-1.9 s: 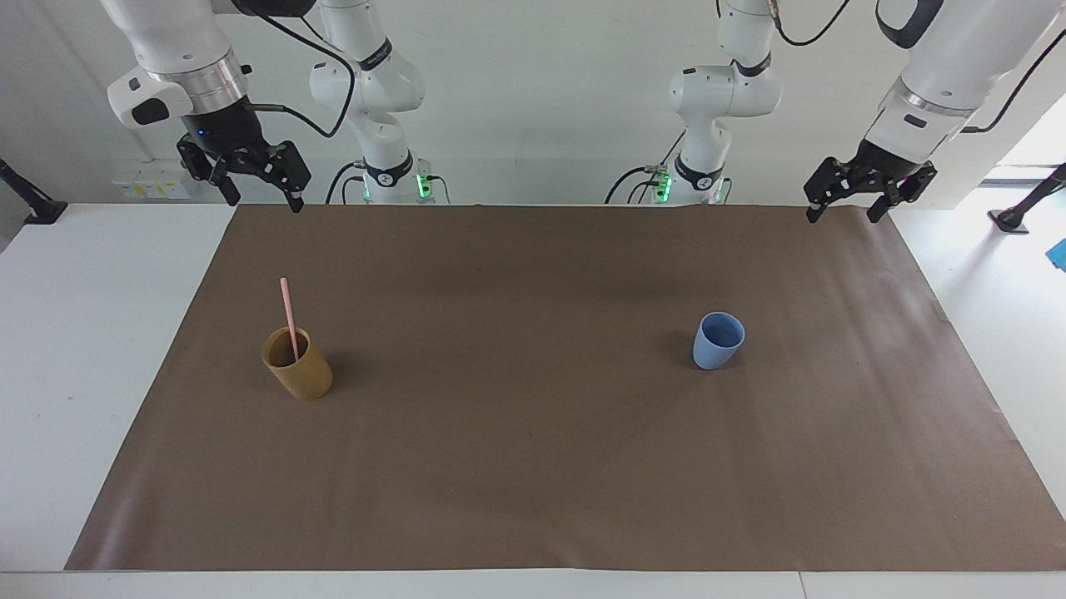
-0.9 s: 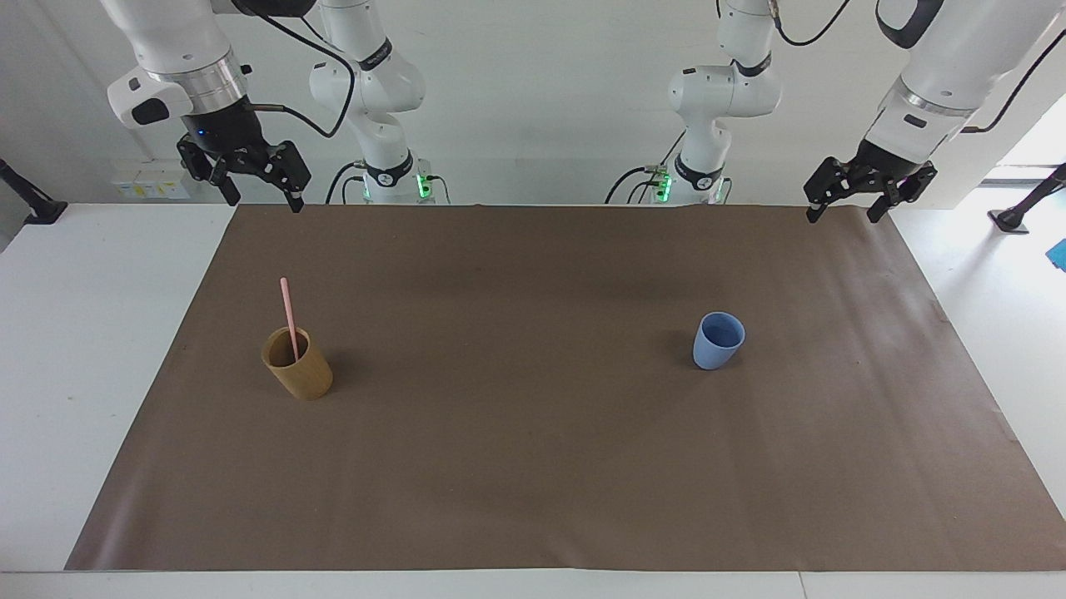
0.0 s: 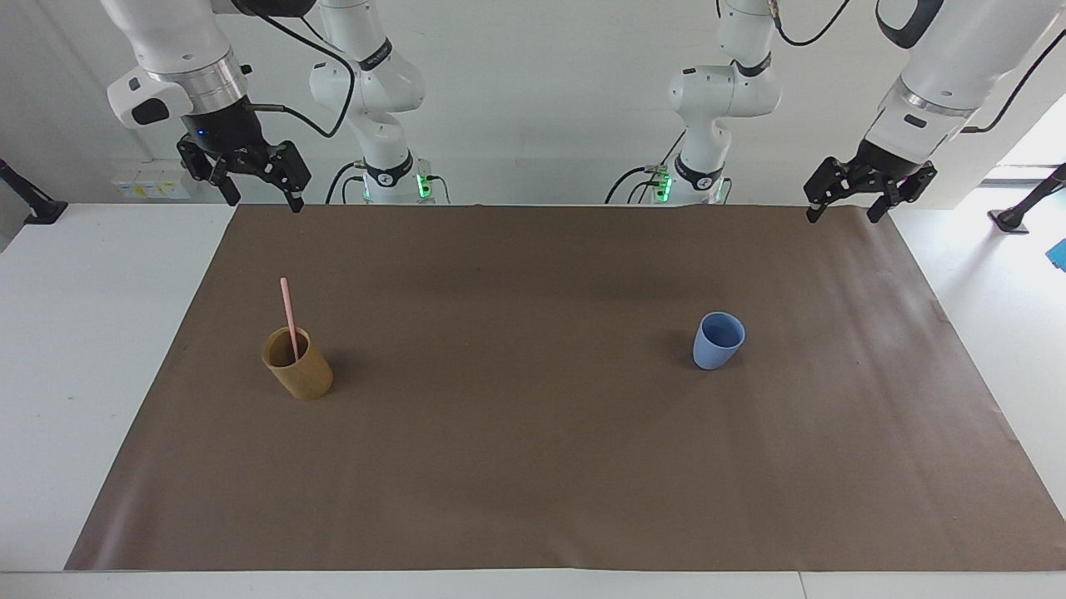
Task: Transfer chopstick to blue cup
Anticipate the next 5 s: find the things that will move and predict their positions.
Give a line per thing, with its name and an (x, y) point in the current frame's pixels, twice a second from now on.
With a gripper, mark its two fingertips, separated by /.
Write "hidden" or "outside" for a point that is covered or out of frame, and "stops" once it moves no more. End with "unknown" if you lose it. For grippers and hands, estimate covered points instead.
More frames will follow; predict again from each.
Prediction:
blue cup: (718, 341) (718, 341) (718, 341) (718, 341) (718, 341) (718, 341) (720, 340) (697, 330) (614, 312) (554, 318) (523, 330)
robot's left gripper: (816, 218)/(873, 217) (816, 218)/(873, 217) (805, 213)/(861, 213) (802, 271)/(855, 268) (747, 321)/(794, 319) (714, 327)/(759, 327) (739, 335)/(745, 336) (732, 329)/(734, 329) (626, 308)/(628, 309) (564, 320)/(566, 320) (538, 329)/(540, 329)

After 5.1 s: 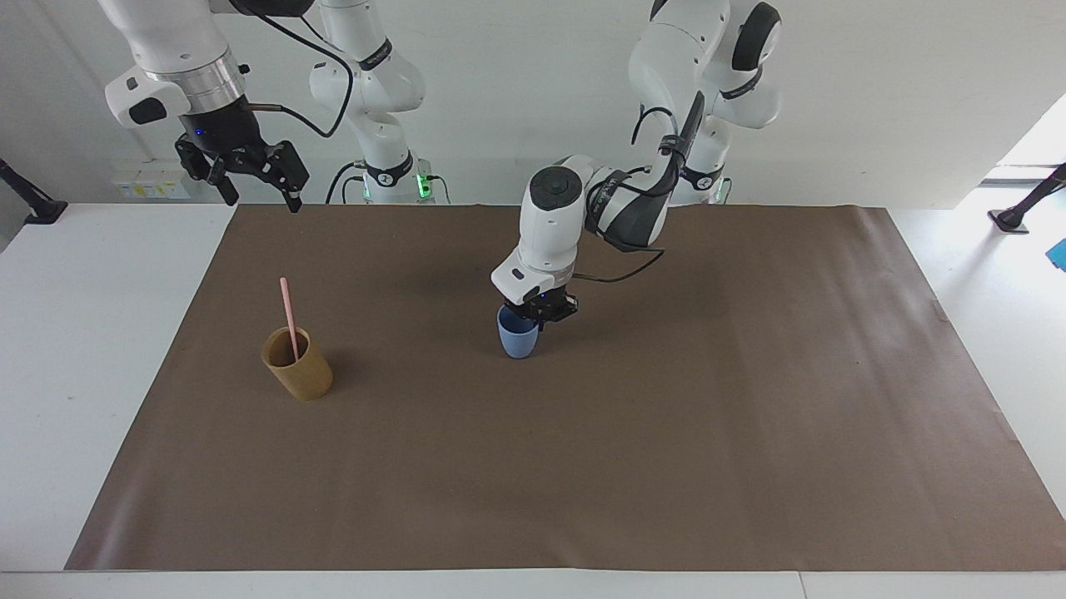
pink chopstick: (293, 331) (293, 331) (293, 331) (293, 331) (293, 331) (274, 266) (386, 240) (451, 240) (508, 254) (514, 297) (522, 300)
robot's left gripper: (538, 329)/(540, 329) (530, 329)/(557, 331) (594, 315)/(646, 312) (714, 305)/(767, 300) (806, 257)/(860, 257) (830, 204)/(887, 205) (828, 204)/(886, 205) (825, 199)/(883, 201) stops
robot's right gripper: (235, 201)/(294, 207) (246, 233)/(303, 240) (246, 274)/(297, 280) (274, 288)/(300, 290) (276, 280)/(280, 280) (265, 205)/(270, 205) (388, 181)/(392, 182) (503, 194)/(507, 196) (523, 229)/(527, 230) (515, 260)/(524, 265) (461, 261)/(500, 275)

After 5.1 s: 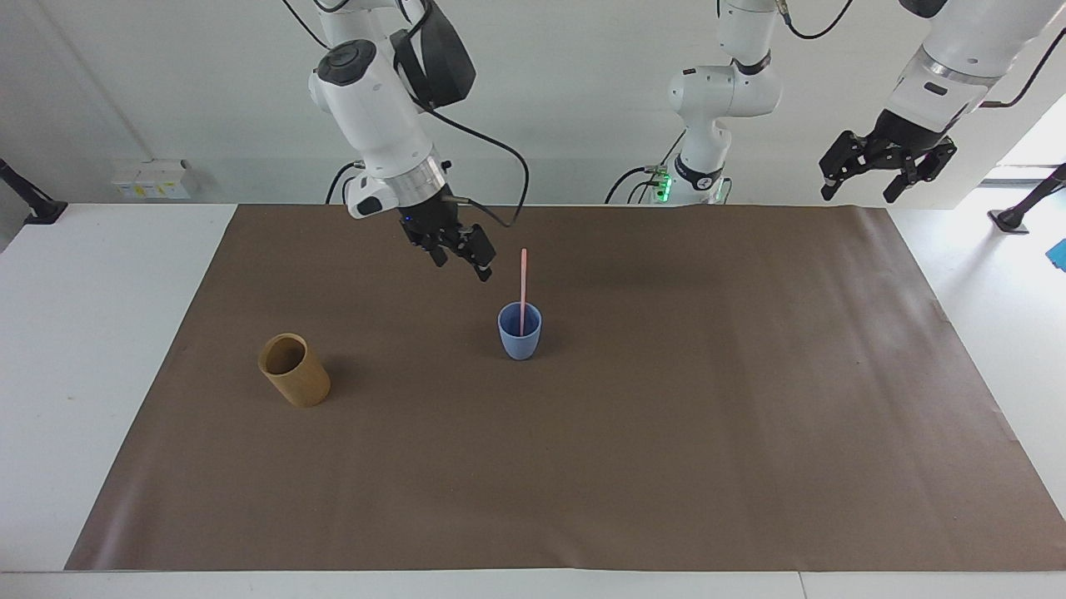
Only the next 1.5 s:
robot's right gripper: (445, 263)/(486, 276) (332, 241)/(386, 245) (285, 190)/(343, 198) (263, 189)/(322, 194)

